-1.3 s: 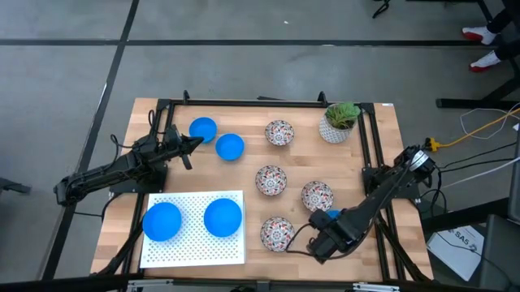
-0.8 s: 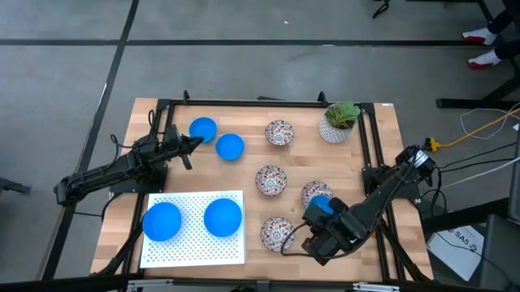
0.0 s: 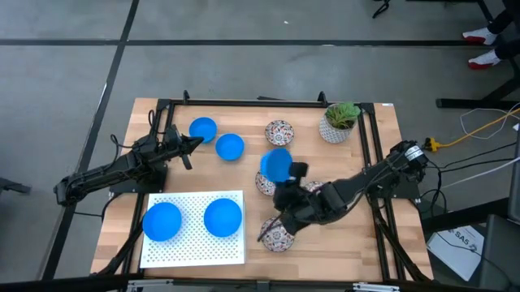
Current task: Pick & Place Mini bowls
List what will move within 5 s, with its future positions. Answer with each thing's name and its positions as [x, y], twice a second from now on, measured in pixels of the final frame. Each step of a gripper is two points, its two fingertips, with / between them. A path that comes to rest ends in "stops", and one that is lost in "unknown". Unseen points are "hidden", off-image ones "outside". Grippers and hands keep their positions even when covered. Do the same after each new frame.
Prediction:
blue plastic bowl: [276, 165] [260, 181] [244, 196] [228, 211] [226, 214] stops
robot's right gripper: [274, 182]/[274, 182] [247, 199]/[247, 198] [247, 222]/[246, 222] [241, 220]/[241, 220] [242, 221]/[240, 219] [242, 222]/[239, 218] [243, 225]/[242, 225] [242, 226]/[242, 226] [241, 227]/[240, 226] [242, 231]/[233, 222] [249, 227]/[239, 216]

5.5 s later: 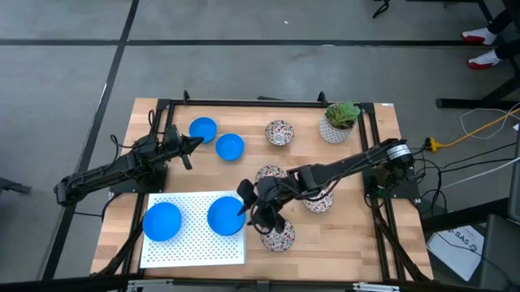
robot's left gripper: [204, 138]/[204, 138] [204, 138]/[204, 138] [205, 143]/[205, 143] [198, 150]/[198, 150] [213, 147]/[213, 147] [209, 140]/[209, 140] [204, 127]/[204, 127] [201, 122]/[201, 123] [202, 125]/[202, 125] [197, 133]/[197, 134] [193, 139]/[193, 145]
robot's right gripper: [246, 222]/[238, 213] [244, 222]/[236, 213] [253, 210]/[246, 199] [266, 204]/[260, 192] [282, 204]/[278, 193] [300, 201]/[298, 189] [313, 188]/[312, 178] [316, 192]/[315, 182] [325, 193]/[322, 182] [335, 197]/[329, 187] [335, 197]/[329, 187]

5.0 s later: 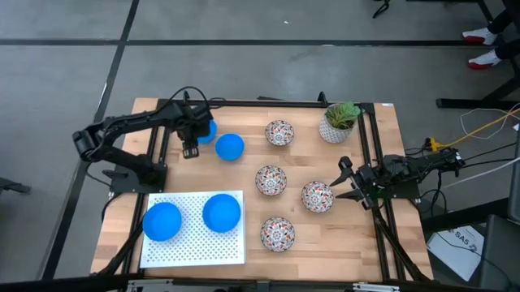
blue plastic bowl: [203, 130] [203, 129] [203, 129] [203, 128] [203, 128] [203, 128] [203, 128] [203, 128] [202, 125] [198, 119] [193, 114]
robot's left gripper: [193, 139]/[193, 145] [194, 139]/[194, 144] [197, 138]/[197, 141] [198, 138]/[198, 138] [198, 135]/[198, 136] [199, 134]/[199, 141] [198, 134]/[197, 142] [198, 132]/[197, 140] [198, 138]/[198, 139] [198, 136]/[198, 136] [195, 128]/[195, 128]

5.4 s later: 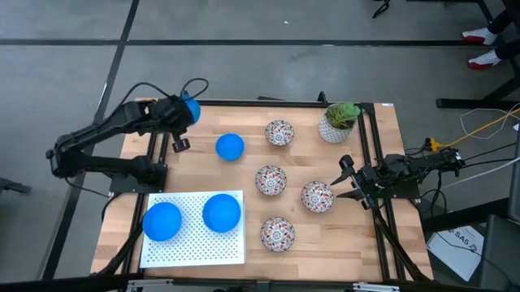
blue plastic bowl: [185, 110] [180, 122] [178, 145] [176, 167] [172, 189] [163, 211] [162, 218] stops
robot's left gripper: [188, 125]/[188, 125] [183, 138]/[183, 138] [181, 159]/[181, 159] [184, 182]/[184, 182] [171, 203]/[171, 203] [154, 221]/[154, 221] [156, 232]/[156, 232] [162, 231]/[162, 232] [165, 225]/[167, 232] [171, 223]/[173, 230] [172, 232]/[174, 240]

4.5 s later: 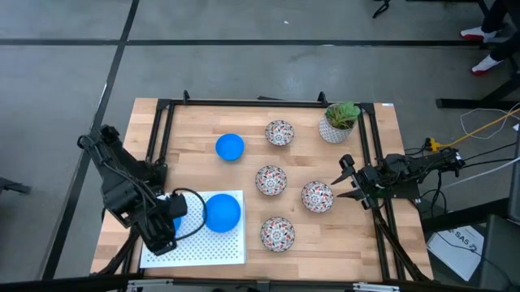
blue plastic bowl: [162, 221] [162, 219] [162, 218] [162, 218] [162, 216] [170, 207] [181, 192] [196, 174] [212, 183] [218, 200] [220, 204]
blue plastic bowl: [162, 221] [162, 220] [162, 219] [162, 219] [162, 217] [170, 208] [182, 193] [197, 175] [213, 183] [219, 201] [220, 205]
robot's left gripper: [171, 223]/[173, 230] [172, 232]/[174, 240] [174, 231]/[176, 238] [171, 229]/[174, 236] [170, 230]/[171, 234] [178, 224]/[178, 225] [183, 207]/[183, 208] [195, 189]/[195, 190] [208, 201]/[208, 202] [206, 216]/[206, 216] [207, 219]/[206, 220]

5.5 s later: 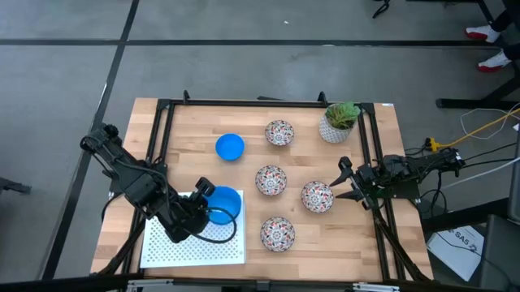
robot's left gripper: [212, 212]/[209, 216] [211, 215]/[206, 221] [210, 216]/[210, 216] [211, 220]/[210, 221] [212, 218]/[212, 219] [213, 218]/[209, 224] [222, 186]/[219, 193] [222, 139]/[222, 146] [218, 126]/[219, 131] [214, 127]/[214, 132] [216, 131]/[216, 135]

